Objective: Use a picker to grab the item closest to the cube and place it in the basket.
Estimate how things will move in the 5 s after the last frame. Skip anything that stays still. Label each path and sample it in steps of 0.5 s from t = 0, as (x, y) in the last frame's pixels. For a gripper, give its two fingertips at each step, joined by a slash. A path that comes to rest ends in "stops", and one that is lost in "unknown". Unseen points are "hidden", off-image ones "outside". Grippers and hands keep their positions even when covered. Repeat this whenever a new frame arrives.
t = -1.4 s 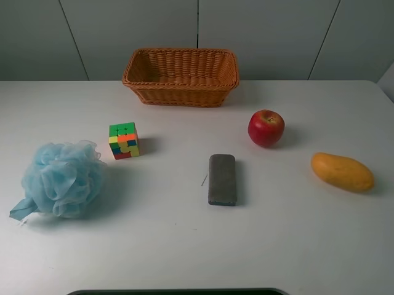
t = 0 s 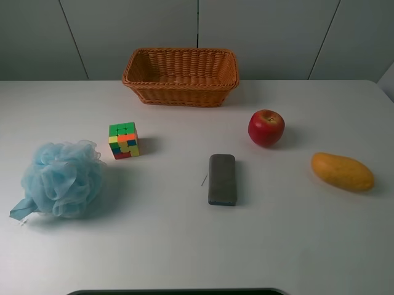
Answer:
blue mesh bath sponge: (63, 180) (63, 180) (63, 184) (63, 190) (70, 166) (86, 99) (109, 41) (159, 36) (167, 51) (170, 61) (172, 68)
black robot gripper: outside (66, 154)/(23, 142) (77, 174)/(36, 162) (84, 191)/(54, 182) (86, 164)/(67, 158) (91, 90)/(75, 85) (104, 27)/(92, 25) (158, 30)/(150, 28) (173, 48)/(162, 46) (173, 52)/(151, 48) (164, 25)/(130, 17)

